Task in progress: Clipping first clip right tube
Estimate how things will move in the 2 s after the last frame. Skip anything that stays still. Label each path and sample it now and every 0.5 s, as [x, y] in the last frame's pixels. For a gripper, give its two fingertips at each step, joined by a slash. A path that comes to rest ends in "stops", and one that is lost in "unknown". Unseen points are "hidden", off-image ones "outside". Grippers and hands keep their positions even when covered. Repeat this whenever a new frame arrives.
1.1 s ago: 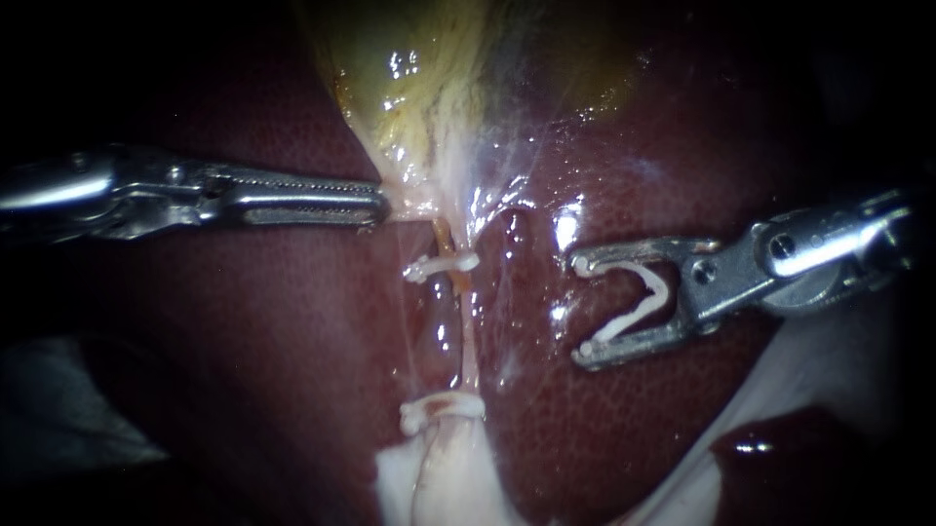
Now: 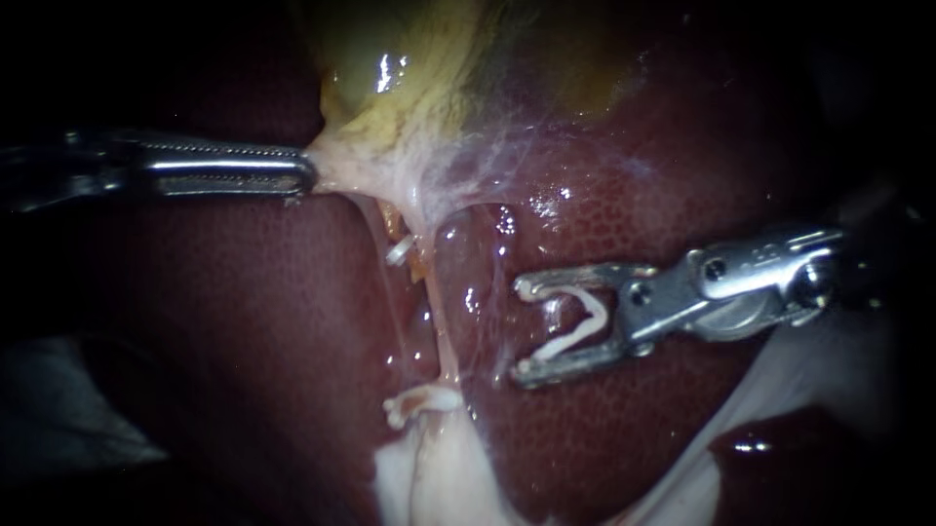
white surgical clip: [563, 321] [504, 343] [445, 365] [440, 389] [437, 390]
right gripper: [516, 285]/[515, 376] [461, 311]/[451, 394] [407, 338]/[388, 412] [388, 370]/[396, 437] [386, 392]/[390, 413]

